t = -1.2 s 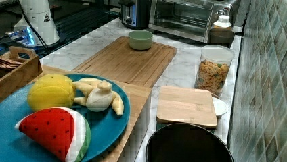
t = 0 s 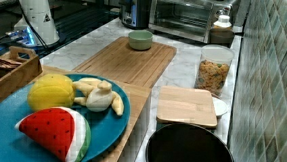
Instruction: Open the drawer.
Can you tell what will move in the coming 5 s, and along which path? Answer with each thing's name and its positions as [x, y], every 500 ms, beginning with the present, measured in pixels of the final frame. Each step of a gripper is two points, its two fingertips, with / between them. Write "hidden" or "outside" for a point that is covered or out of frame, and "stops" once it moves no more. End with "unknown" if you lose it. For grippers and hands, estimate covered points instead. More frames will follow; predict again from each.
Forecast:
wooden drawer with black handle: hidden hidden hidden hidden hidden hidden hidden hidden [65, 105] [80, 90] [89, 81]
black robot gripper: outside outside [110, 51]/[124, 47] [104, 61]/[119, 58] [98, 70]/[114, 69] [92, 78]/[109, 79] [85, 80]/[104, 81] [87, 79]/[108, 80] [97, 72]/[119, 73] [111, 62]/[129, 63] [117, 56]/[132, 56]

